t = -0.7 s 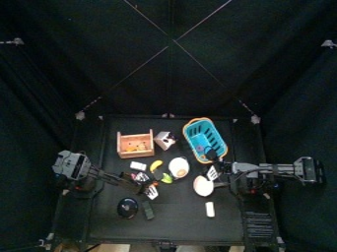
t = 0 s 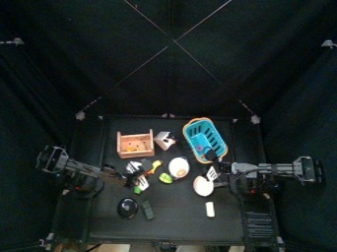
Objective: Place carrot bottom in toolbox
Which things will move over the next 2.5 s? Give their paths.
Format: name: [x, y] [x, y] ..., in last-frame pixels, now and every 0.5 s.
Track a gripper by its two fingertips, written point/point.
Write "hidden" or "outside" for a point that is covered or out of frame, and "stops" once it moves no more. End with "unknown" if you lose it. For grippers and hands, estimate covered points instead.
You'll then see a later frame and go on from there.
left gripper: [146, 178]/[138, 171] [143, 169]/[135, 163] [139, 160]/[132, 154] [136, 152]/[129, 146] stops

